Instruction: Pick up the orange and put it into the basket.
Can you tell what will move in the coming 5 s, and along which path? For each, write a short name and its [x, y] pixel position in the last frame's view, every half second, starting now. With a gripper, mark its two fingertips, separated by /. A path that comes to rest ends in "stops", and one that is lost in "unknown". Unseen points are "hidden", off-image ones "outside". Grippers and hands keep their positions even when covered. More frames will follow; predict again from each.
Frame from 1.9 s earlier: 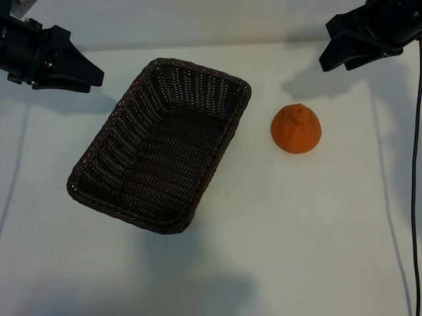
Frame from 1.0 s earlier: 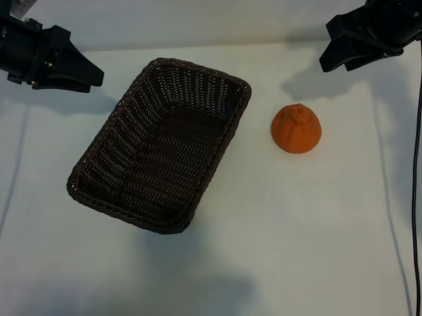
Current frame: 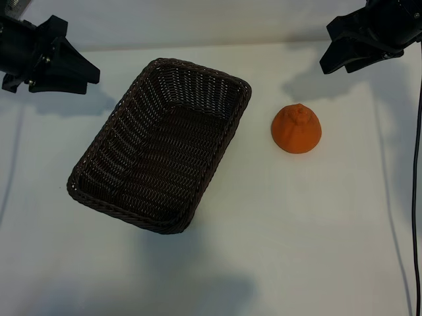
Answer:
robot's left gripper: [86, 87]/[99, 76] [42, 87]/[59, 76] [41, 131]/[58, 118] [51, 178]/[69, 166] [43, 180]/[61, 165] [43, 198]/[61, 183] [42, 194]/[59, 179] [46, 203]/[63, 188] [64, 197]/[79, 181] [64, 196]/[78, 180] [74, 200]/[89, 184]

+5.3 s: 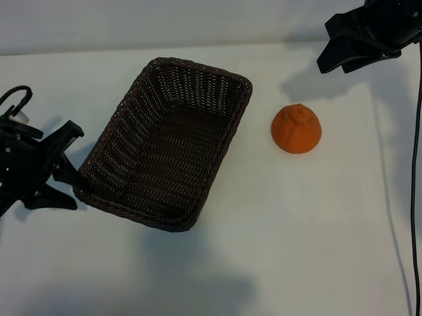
dark brown wicker basket: [164, 144] [164, 144] [164, 144] [164, 144] [164, 144] [164, 144] [168, 144] [184, 146] [188, 143] [183, 131] [160, 109]
robot's left gripper: [74, 205]/[89, 190] [70, 204]/[86, 188] [70, 199]/[85, 184] [71, 200]/[89, 185] [68, 205]/[93, 184] [82, 208]/[106, 187] [96, 210]/[119, 190] [104, 203]/[114, 195] [103, 201]/[113, 193] [87, 157]/[97, 150] [57, 126]/[68, 121]

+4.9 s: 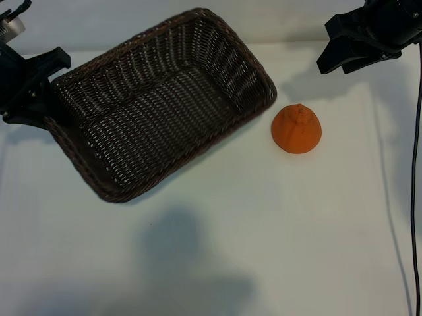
dark brown wicker basket: [160, 105] [158, 119] [142, 129] [145, 132] [161, 120] [168, 127] [175, 145] [180, 156] [184, 164] [184, 157] [183, 145]
robot's left gripper: [58, 126]/[69, 121] [57, 123]/[67, 120] [38, 107]/[48, 108] [40, 107]/[50, 107] [53, 102]/[63, 101] [66, 115]/[75, 113] [82, 131]/[90, 130] [94, 142]/[102, 141] stops

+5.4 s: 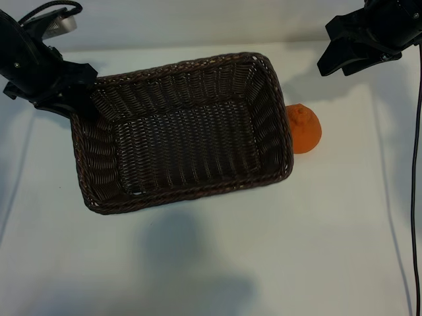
dark brown wicker basket: [183, 134] [190, 147] [195, 163] [197, 162] [204, 162] stops
robot's left gripper: [87, 119]/[96, 118] [98, 123]/[106, 123] [108, 136]/[116, 136] [106, 136]/[118, 136] [101, 136]/[120, 136] [102, 133]/[121, 133] [77, 96]/[97, 93] [82, 81]/[101, 75] [92, 112]/[110, 108] [97, 132]/[114, 127] [98, 133]/[115, 129]

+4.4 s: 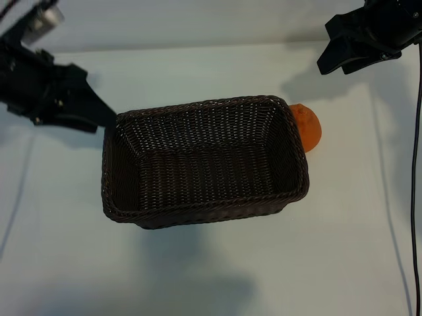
orange: [296, 129] [296, 129] [296, 129] [296, 129] [296, 129] [296, 129] [295, 129] [295, 129] [293, 125] [291, 120] [303, 111]
robot's right gripper: [322, 68]/[342, 69] [321, 63]/[341, 63] [329, 71]/[350, 70] [321, 90]/[341, 88] [320, 89]/[338, 86] [316, 106]/[333, 104] [306, 108]/[323, 107] [295, 122]/[312, 121] [297, 122]/[305, 121] [300, 117]/[301, 117] [306, 99]/[308, 99]

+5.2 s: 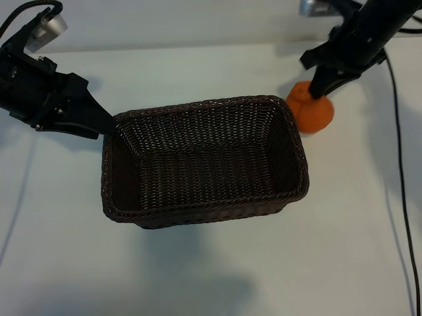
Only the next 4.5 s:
orange: [309, 107] [327, 65] [333, 45] [319, 56] [276, 83] [268, 94] [260, 113] [252, 132] [248, 148] [250, 159]
robot's right gripper: [314, 94]/[315, 94] [337, 49]/[339, 49] [344, 29]/[346, 29] [324, 44]/[326, 44] [275, 68]/[277, 68] [272, 76]/[274, 75] [258, 109]/[260, 108] [254, 116]/[255, 116] [240, 134]/[242, 133] [235, 137]/[250, 129]

